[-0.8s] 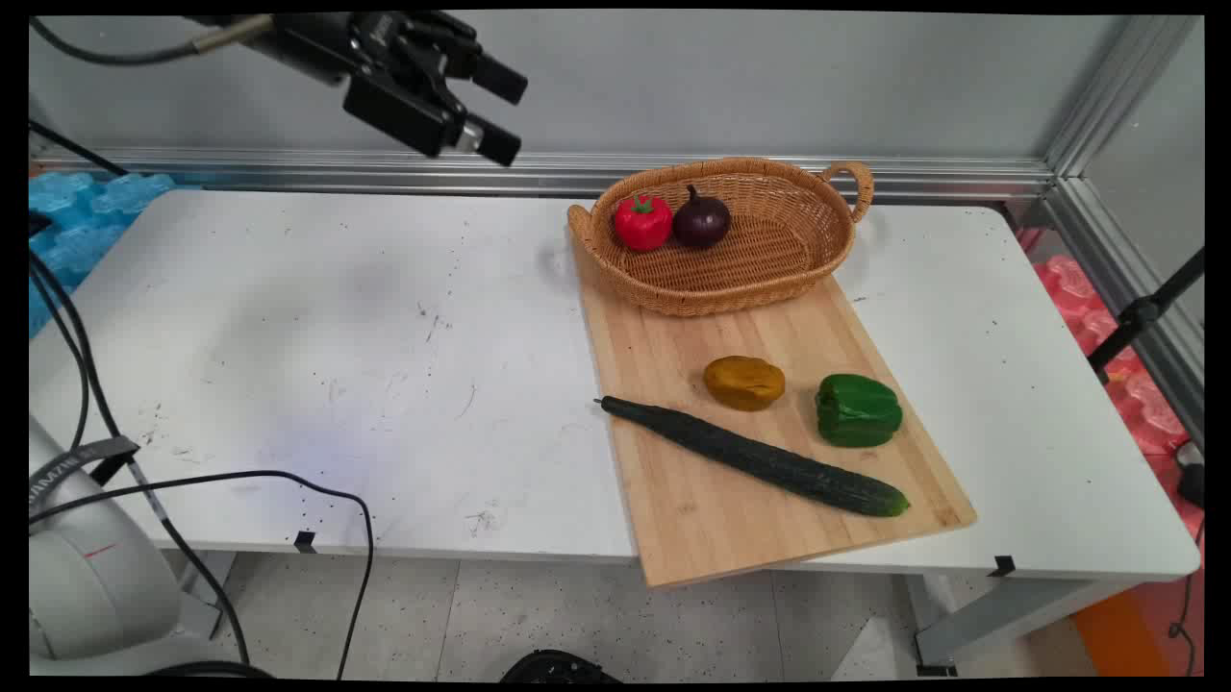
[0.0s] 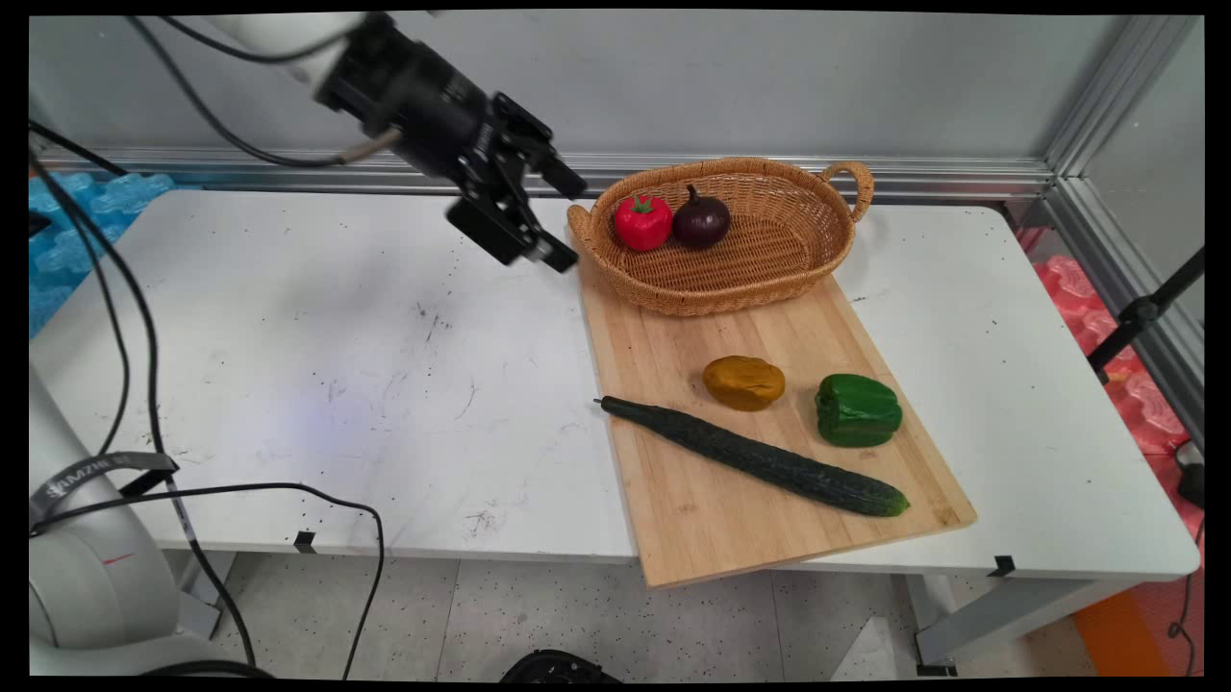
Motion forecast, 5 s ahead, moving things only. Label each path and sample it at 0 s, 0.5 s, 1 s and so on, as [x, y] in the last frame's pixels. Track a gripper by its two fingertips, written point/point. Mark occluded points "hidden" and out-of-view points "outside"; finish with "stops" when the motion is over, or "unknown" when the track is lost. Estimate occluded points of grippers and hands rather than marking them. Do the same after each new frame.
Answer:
yellow potato: [744, 383] [744, 383] [744, 383] [744, 383] [744, 383] [747, 360] [750, 337] [750, 278] [746, 198] [749, 166] [756, 179]
robot gripper: [571, 263]/[581, 190] [631, 316]/[635, 242] [689, 354]/[692, 283] [721, 386]/[727, 315] [744, 406]/[750, 346] [750, 381]/[752, 329] [755, 355]/[753, 311] [759, 295]/[753, 256] [761, 212]/[750, 179] [767, 177]/[751, 149] [775, 186]/[757, 161]

